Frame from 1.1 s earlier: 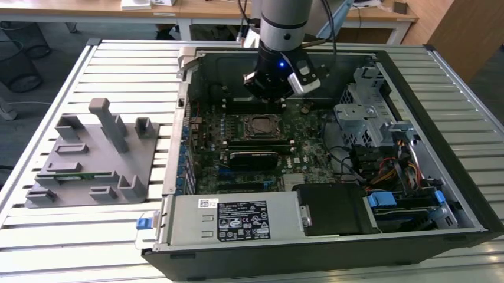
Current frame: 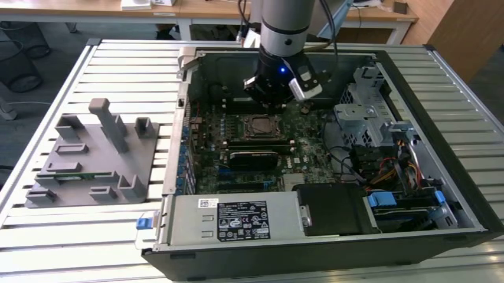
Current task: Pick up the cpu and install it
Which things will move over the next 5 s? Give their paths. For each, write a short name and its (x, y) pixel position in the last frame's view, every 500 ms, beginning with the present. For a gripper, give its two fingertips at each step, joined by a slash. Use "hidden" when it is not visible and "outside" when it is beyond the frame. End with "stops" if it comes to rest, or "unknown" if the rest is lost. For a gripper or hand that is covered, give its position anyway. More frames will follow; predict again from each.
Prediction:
black robot gripper: (269, 115)/(273, 115) (269, 116)/(274, 116) (269, 118)/(274, 118) (269, 119)/(274, 119) (268, 123)/(273, 123) (267, 126)/(272, 126) (266, 128)/(271, 128) (265, 130)/(269, 130) (265, 132)/(269, 132) (262, 133)/(267, 133) (258, 134)/(263, 134)

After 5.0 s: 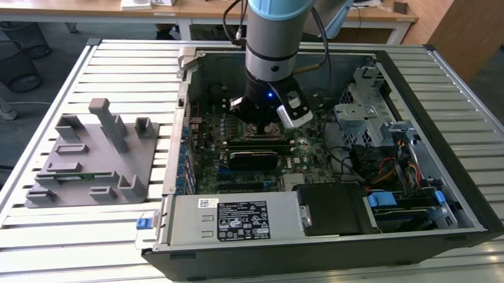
black robot gripper: (258, 134)/(263, 134) (258, 136)/(262, 136) (257, 137)/(261, 137) (255, 138)/(260, 138) (255, 139)/(259, 139) (254, 140)/(259, 140) (253, 141)/(258, 141) (252, 141)/(257, 141) stops

